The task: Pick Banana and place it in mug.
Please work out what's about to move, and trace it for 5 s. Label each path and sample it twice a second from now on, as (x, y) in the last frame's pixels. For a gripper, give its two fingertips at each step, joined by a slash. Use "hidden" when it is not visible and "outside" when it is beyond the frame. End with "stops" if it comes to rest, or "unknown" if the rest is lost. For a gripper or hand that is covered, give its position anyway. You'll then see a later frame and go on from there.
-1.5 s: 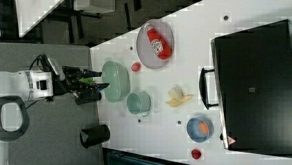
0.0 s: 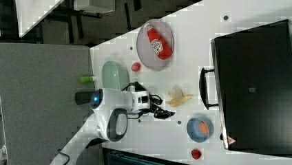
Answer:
peeled yellow banana: (177, 98) (178, 97) (178, 96) (169, 94) (149, 92) (121, 90) (113, 105) (113, 111) (120, 106) (134, 108) (134, 107)
black two-finger gripper: (163, 102)/(175, 113) (170, 100)/(179, 108) (178, 98)/(183, 102) (170, 97)/(174, 99) (150, 96)/(153, 98) (123, 96)/(126, 97) (116, 107)/(118, 108) (115, 112)/(116, 114) (122, 109)/(123, 111) (133, 113)/(135, 115) (117, 100)/(123, 108)

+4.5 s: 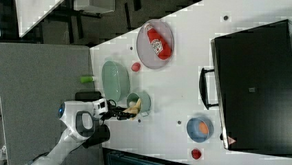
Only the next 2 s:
black two-finger gripper: (134, 114)/(136, 115) (118, 101)/(124, 108) (102, 89)/(112, 102) (106, 93)/(116, 112) (109, 95)/(118, 119)

